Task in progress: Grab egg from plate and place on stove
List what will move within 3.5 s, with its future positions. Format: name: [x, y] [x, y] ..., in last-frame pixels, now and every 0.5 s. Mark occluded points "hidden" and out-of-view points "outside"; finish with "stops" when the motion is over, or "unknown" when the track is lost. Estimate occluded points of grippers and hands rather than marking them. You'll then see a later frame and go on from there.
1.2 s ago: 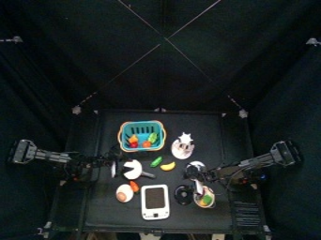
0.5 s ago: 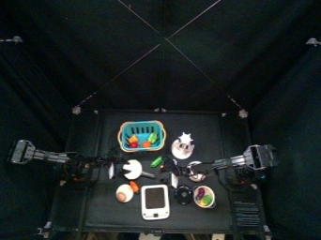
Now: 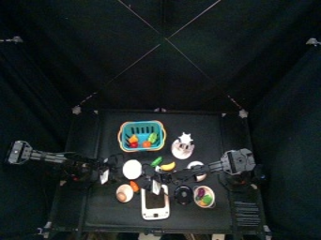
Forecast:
brown egg: [122, 196] [122, 196] [122, 196] [124, 196] [133, 195] [143, 194] [150, 195] [154, 198]
robot's left gripper: [119, 176] [117, 164] stops
robot's right gripper: [145, 184] [130, 195] [122, 195] [122, 196] [123, 195] [134, 191] [154, 199] [156, 199]

